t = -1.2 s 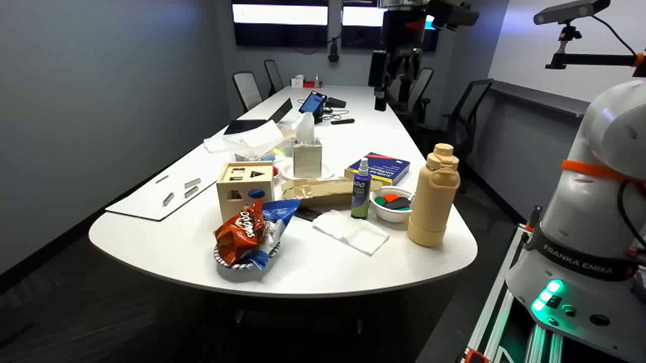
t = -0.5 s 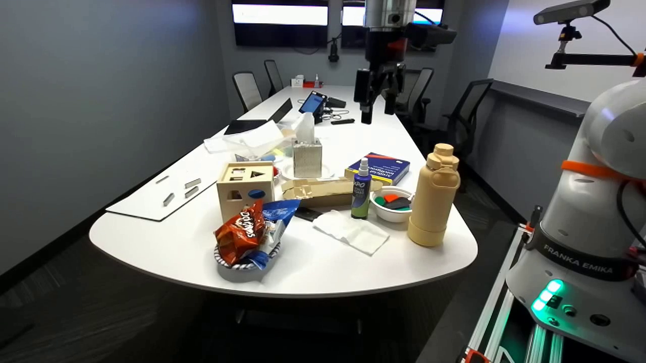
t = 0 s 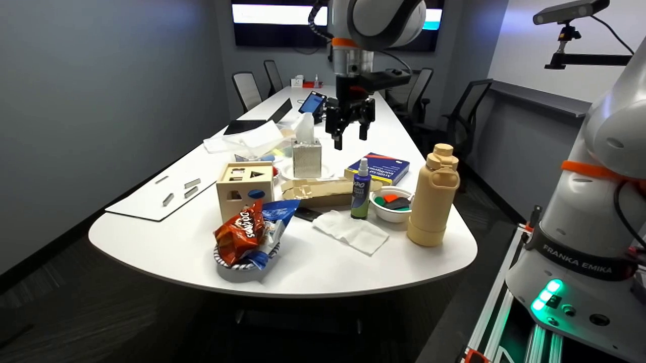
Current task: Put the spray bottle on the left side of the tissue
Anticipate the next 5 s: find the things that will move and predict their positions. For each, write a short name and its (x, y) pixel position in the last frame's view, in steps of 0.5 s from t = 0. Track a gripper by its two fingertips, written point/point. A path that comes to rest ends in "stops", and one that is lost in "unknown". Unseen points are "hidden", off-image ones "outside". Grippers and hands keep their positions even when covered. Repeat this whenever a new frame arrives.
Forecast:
gripper: (362, 140)/(340, 149) (374, 136)/(350, 144) (381, 153)/(357, 160) (380, 164)/(354, 168) (377, 166)/(352, 170) (375, 168)/(349, 172) (373, 168)/(347, 171) (373, 169)/(348, 173) (369, 173)/(353, 175) stops

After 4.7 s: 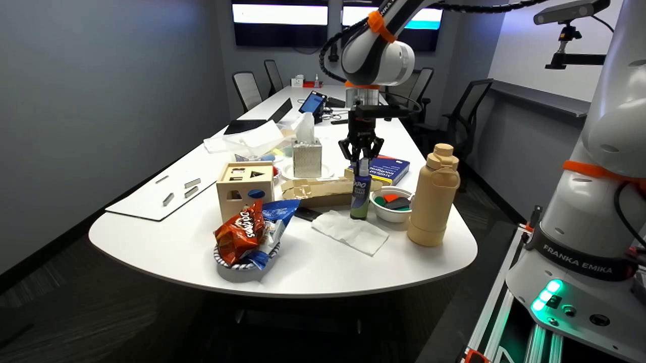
blue and green spray bottle: (360, 193) (353, 190) (348, 191) (347, 197) (345, 206) (338, 226) (329, 240) (323, 238) (316, 236) (321, 235) (324, 241)
gripper: (366, 173)/(358, 174) (362, 174)/(354, 175) (352, 162)/(343, 163) (349, 164)/(341, 166) (349, 180)/(341, 184) (339, 198)/(333, 202) (328, 212)/(322, 218) (312, 209)/(306, 215) (307, 208)/(301, 214) (313, 206)/(308, 212) (320, 205)/(315, 212)

